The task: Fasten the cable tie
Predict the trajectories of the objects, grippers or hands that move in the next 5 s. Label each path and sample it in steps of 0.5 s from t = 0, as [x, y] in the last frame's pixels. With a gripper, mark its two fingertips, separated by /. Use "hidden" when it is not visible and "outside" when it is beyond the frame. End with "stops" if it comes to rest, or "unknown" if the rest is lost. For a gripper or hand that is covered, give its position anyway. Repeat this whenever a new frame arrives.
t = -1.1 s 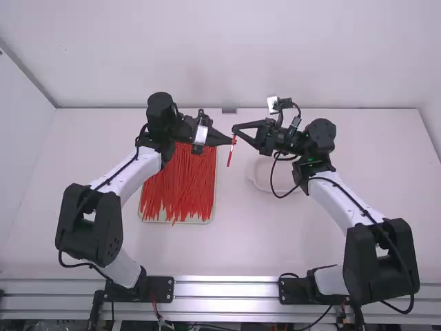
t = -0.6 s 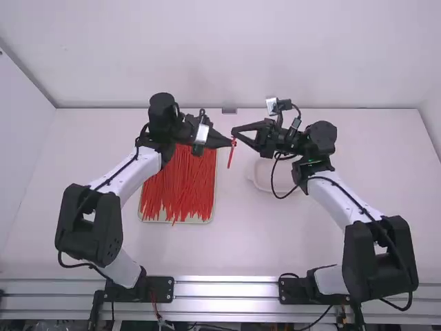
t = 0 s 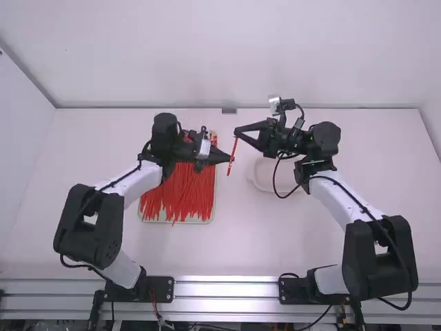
red cable tie: [232, 155] [232, 159] [232, 159] [233, 160] [233, 152] [231, 132] [231, 120] [233, 117] [236, 117] [240, 116] [253, 115]
robot's left gripper: [234, 158]/[234, 158] [231, 172]/[231, 172] [231, 171]/[231, 171] [230, 178]/[230, 178] [229, 181]/[229, 181] [226, 167]/[226, 167] [228, 151]/[228, 151] [230, 149]/[230, 149] [233, 150]/[233, 150] [233, 150]/[233, 150] [231, 126]/[233, 154]
robot's right gripper: [236, 129]/[236, 129] [236, 129]/[236, 129] [236, 128]/[236, 128] [241, 127]/[241, 127] [244, 127]/[244, 122] [250, 133]/[253, 128] [233, 142]/[235, 134] [225, 141]/[228, 134] [223, 138]/[223, 138] [225, 139]/[225, 139] [238, 132]/[238, 132]

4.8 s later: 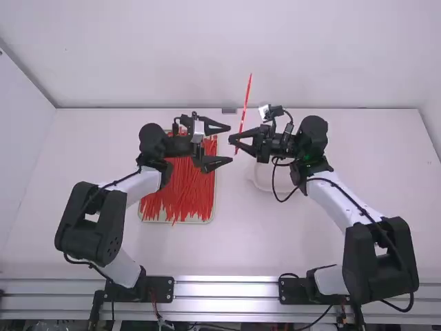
red cable tie: [243, 114] [267, 116] [286, 120] [283, 135] [281, 150] [280, 158] [278, 166] [278, 170] stops
robot's left gripper: [231, 129]/[232, 159] [225, 118]/[231, 137] [216, 128]/[228, 141] [214, 136]/[227, 149] [214, 140]/[226, 152] [214, 139]/[226, 151] [204, 137]/[217, 147] [200, 134]/[214, 146] [182, 133]/[196, 143] [170, 158]/[181, 163] [157, 184]/[160, 185]
robot's right gripper: [230, 137]/[230, 137] [257, 126]/[257, 126] [272, 138]/[272, 138] [273, 154]/[273, 154] [274, 163]/[274, 163] [267, 161]/[290, 165] [272, 157]/[297, 160] [267, 158]/[294, 158] [302, 165]/[325, 166] [306, 193]/[319, 194] [312, 196]/[315, 196]

